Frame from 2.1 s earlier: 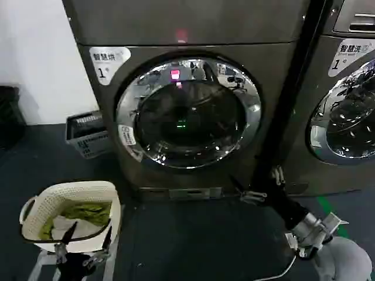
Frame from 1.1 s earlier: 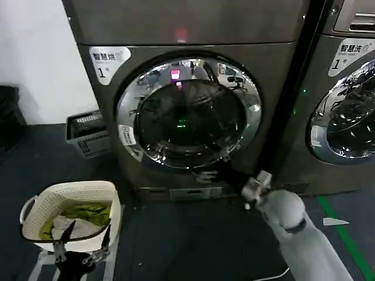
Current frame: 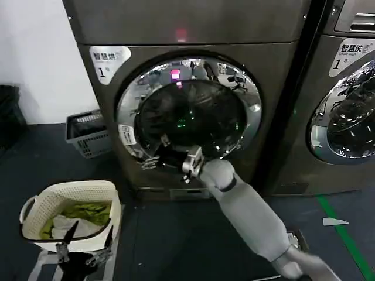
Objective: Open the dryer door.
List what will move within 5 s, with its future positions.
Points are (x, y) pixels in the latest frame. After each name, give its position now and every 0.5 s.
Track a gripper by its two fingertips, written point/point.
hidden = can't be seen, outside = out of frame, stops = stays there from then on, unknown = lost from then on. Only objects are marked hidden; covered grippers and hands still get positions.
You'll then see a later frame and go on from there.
round chrome-rimmed glass dryer door: (189, 114) (189, 114) (189, 114) (188, 117) (188, 120) (187, 126) (187, 131) (188, 136) (192, 141) (195, 145) (197, 148)
left gripper: (79, 221)/(112, 225) (79, 221)/(114, 225) (80, 220)/(114, 224) (78, 221)/(113, 225) (76, 219)/(110, 223) (70, 207)/(104, 212) (68, 189)/(99, 192) (71, 176)/(100, 179) (79, 164)/(106, 170) (88, 156)/(113, 167) (102, 148)/(122, 161)
right gripper: (134, 160)/(148, 135) (126, 156)/(141, 133) (122, 154)/(137, 131) (119, 164)/(135, 137) (118, 176)/(134, 143) (125, 190)/(137, 152) (134, 200)/(139, 162) (143, 214)/(144, 172) (150, 230)/(151, 184) (163, 239)/(159, 191) (170, 246)/(165, 199)

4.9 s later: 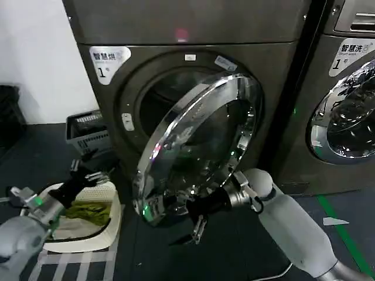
round chrome-rimmed glass dryer door: (196, 147) (198, 150) (200, 151) (201, 152) (202, 152) (207, 157) (222, 166) (242, 175) (273, 179) (304, 182) (322, 181)
left gripper: (98, 149)/(118, 163) (117, 148)/(137, 160) (131, 151)/(150, 166) (140, 151)/(158, 168) (153, 156)/(166, 173) (168, 162)/(180, 180) (187, 169)/(199, 191) (208, 176)/(220, 202) (231, 178)/(245, 206) (255, 180)/(270, 209) (277, 181)/(293, 212)
right gripper: (168, 245)/(163, 197) (177, 249)/(170, 205) (194, 241)/(188, 203) (220, 222)/(220, 187) (262, 192)/(272, 161) (309, 164)/(334, 140) outside outside outside outside outside

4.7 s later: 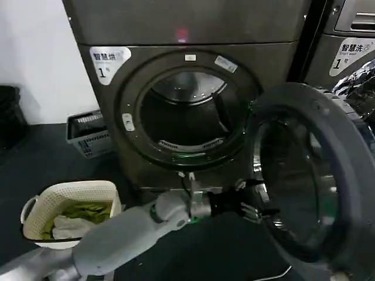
round chrome-rimmed glass dryer door: (316, 184) (326, 178) (334, 166) (336, 157) (337, 150) (337, 145) stops
left gripper: (265, 181)/(280, 211) (285, 181)/(301, 212) (296, 170)/(315, 200) (300, 162)/(321, 191) (302, 157)/(323, 185) (301, 153)/(322, 179) (294, 148)/(315, 173) (274, 142)/(296, 167) (243, 138)/(265, 164) (208, 144)/(224, 172) (165, 157)/(175, 184)

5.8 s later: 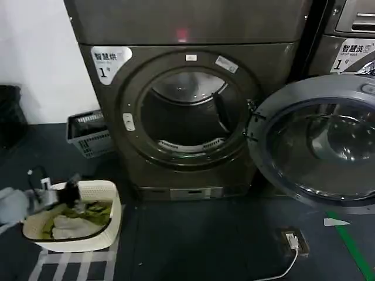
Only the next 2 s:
left gripper: (94, 178)/(97, 203) (66, 183)/(69, 211) (50, 188)/(52, 215) (47, 187)/(46, 213) (46, 190)/(44, 217)

